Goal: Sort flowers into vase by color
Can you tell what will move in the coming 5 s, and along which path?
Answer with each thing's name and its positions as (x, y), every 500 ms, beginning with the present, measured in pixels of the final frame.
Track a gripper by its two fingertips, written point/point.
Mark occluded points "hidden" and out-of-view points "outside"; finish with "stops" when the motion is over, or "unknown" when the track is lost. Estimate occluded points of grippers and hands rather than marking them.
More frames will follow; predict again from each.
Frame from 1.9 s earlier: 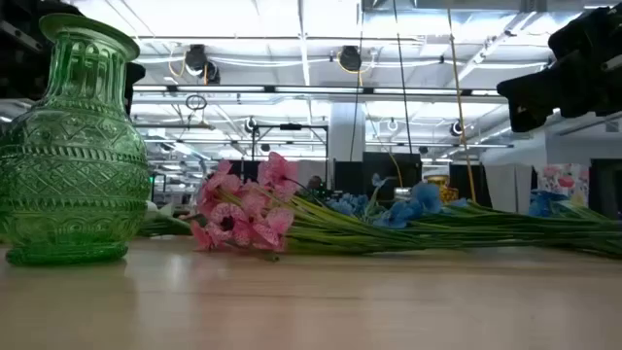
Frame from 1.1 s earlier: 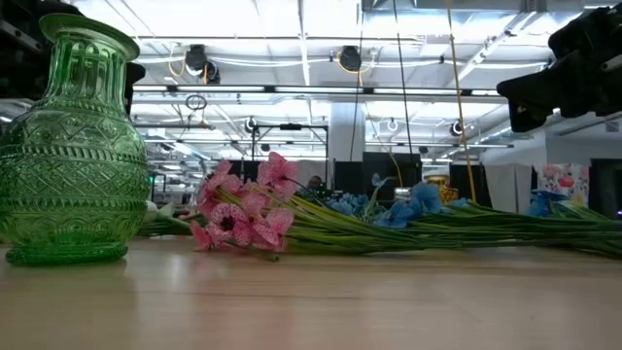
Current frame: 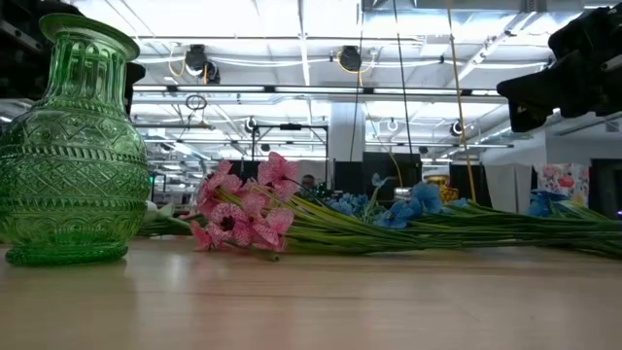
robot's left gripper: (142, 75)/(140, 73) (142, 75)/(140, 73) (142, 75)/(140, 73) (142, 75)/(140, 73) (142, 75)/(140, 73) (143, 71)/(141, 69) (145, 72)/(144, 71) (156, 47)/(155, 46) outside outside (215, 23)/(213, 7)
robot's right gripper: (498, 90)/(498, 90) (498, 90)/(498, 90) (498, 90)/(498, 90) (498, 90)/(498, 90) (498, 87)/(498, 87) outside outside (380, 50)/(380, 60) (349, 73)/(350, 94) (343, 101)/(344, 117) (348, 100)/(352, 122)

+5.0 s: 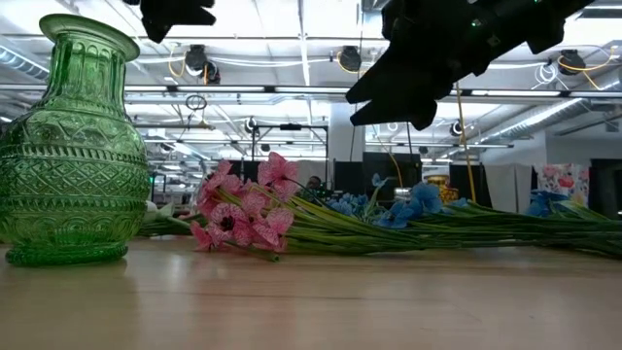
bunch of small blue flowers: (367, 213) (367, 213) (367, 213) (367, 213) (367, 213) (367, 213) (363, 210) (348, 148) (348, 82) (351, 20) (352, 8)
robot's left gripper: (215, 23)/(213, 7) (226, 37)/(228, 24) (231, 47)/(232, 35) (238, 53)/(241, 42) (239, 52)/(242, 41) (239, 52)/(242, 42) (239, 52)/(242, 42) (238, 53)/(241, 43) (261, 4)/outside (312, 7)/outside outside
robot's right gripper: (348, 100)/(352, 122) (357, 100)/(369, 106) (363, 149)/(383, 157) (350, 166)/(371, 176) (349, 209)/(379, 219) (359, 229)/(381, 234) (369, 232)/(373, 233) (362, 162)/(363, 162) (336, 15)/(337, 15) outside outside

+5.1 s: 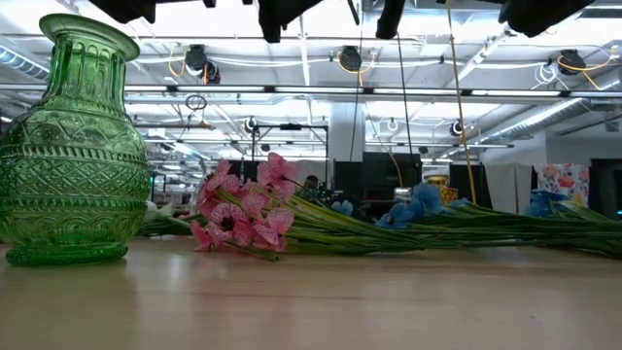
bunch of small blue flowers: (352, 8) (352, 8) (352, 9) (349, 6) hidden hidden hidden hidden (318, 2) stops
robot's right gripper: outside outside outside outside outside outside/(323, 11) outside outside outside outside outside

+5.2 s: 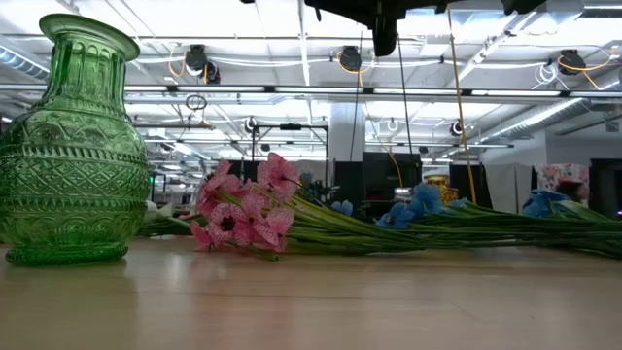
bunch of small blue flowers: (317, 8) (304, 7) (268, 8) (240, 12) (235, 13) (236, 13) (248, 12) (260, 10) (285, 12) (317, 17) (326, 17)
robot's left gripper: outside outside outside outside (238, 15)/(238, 14) (238, 10)/(238, 10) outside (253, 13)/(253, 12) (300, 22)/(300, 21) (327, 25)/(327, 24) (332, 30)/(332, 29)
robot's right gripper: outside outside/(307, 3) (317, 13)/(325, 41) (324, 29)/(330, 51) (341, 74)/(346, 88) (343, 81)/(349, 95) (378, 62)/(383, 74) (382, 53)/(385, 62) (365, 66)/(371, 73) (356, 1)/(356, 21) (338, 6)/(339, 26)

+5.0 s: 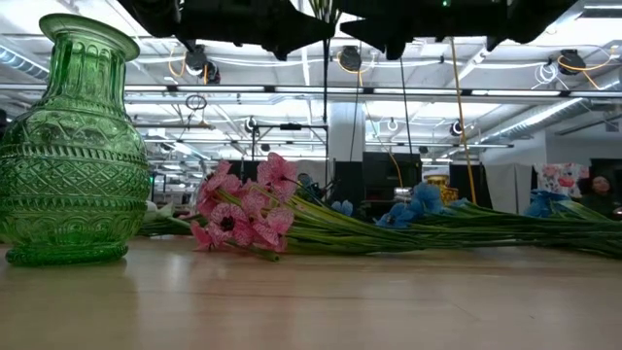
bunch of small blue flowers: (326, 17) (284, 13) (246, 9) (249, 8) (264, 8) (264, 10) (273, 10) (312, 9) (366, 8) (372, 12) (402, 40)
robot's left gripper: (332, 30)/(332, 29) (280, 27)/(280, 25) (238, 10)/(238, 8) outside outside (268, 1)/outside (268, 8)/outside (248, 5)/outside (243, 13)/outside (249, 28)/(241, 4) (260, 43)/(253, 23)
robot's right gripper: (338, 6)/(339, 26) (337, 11)/(339, 31) (337, 20)/(339, 40) outside/(333, 15) outside outside outside outside outside outside (392, 48)/(392, 48)

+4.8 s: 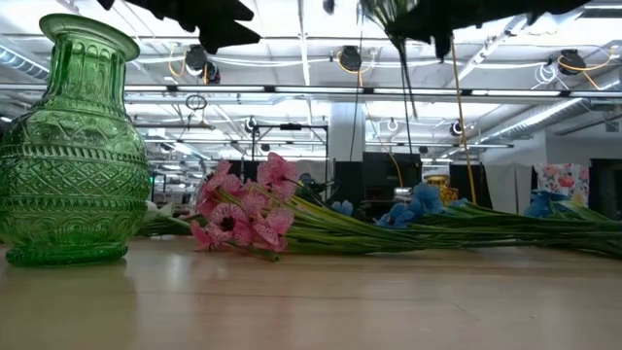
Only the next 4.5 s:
bunch of small blue flowers: (397, 27) (410, 60) (419, 70) (422, 81) (426, 92) (421, 109) (417, 122) (416, 134) stops
robot's right gripper: (385, 30)/(385, 30) (402, 68)/(402, 68) (413, 81)/(413, 81) (417, 94)/(417, 94) (420, 101)/(420, 101) (415, 118)/(415, 118) (411, 134)/(412, 134) (412, 147)/(416, 148) (412, 151)/(424, 156) (427, 139)/(445, 148)

